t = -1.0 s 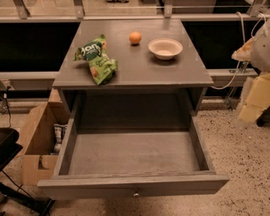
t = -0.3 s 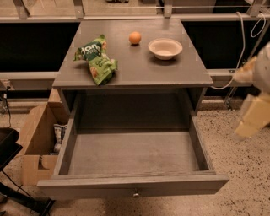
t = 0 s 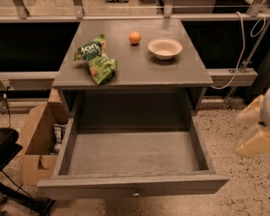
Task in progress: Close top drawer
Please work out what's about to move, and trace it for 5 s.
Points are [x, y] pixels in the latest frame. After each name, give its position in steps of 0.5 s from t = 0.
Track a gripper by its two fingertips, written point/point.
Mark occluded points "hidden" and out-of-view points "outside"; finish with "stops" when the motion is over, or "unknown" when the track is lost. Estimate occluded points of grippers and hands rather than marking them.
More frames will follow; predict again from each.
gray wooden drawer: [133, 143] [133, 143] [133, 143] [133, 143] [133, 143] [133, 143] [133, 142] [133, 134] [133, 126] [133, 119] [133, 112]
robot gripper with yellow fingers: [237, 118]/[235, 151] [233, 169]/[233, 179] [226, 204]/[226, 211] [220, 203]/[221, 209] [208, 206]/[208, 213] [180, 205]/[180, 211] [167, 198]/[166, 203] [166, 184]/[165, 189] [165, 170]/[165, 174] [164, 158]/[163, 162] [159, 148]/[159, 152]

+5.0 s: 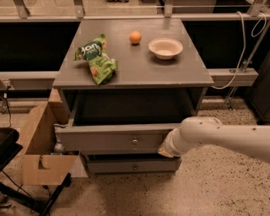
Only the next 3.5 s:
gray wooden drawer: [133, 112] [133, 107] [132, 101] [132, 99] stops
robot gripper with yellow fingers: [159, 148]/[159, 152] [153, 142]/[152, 146] [147, 134]/[146, 137] [145, 129]/[144, 132] [146, 131]/[145, 134] [154, 152]/[152, 156] [170, 170]/[170, 174] [194, 159]/[196, 164]

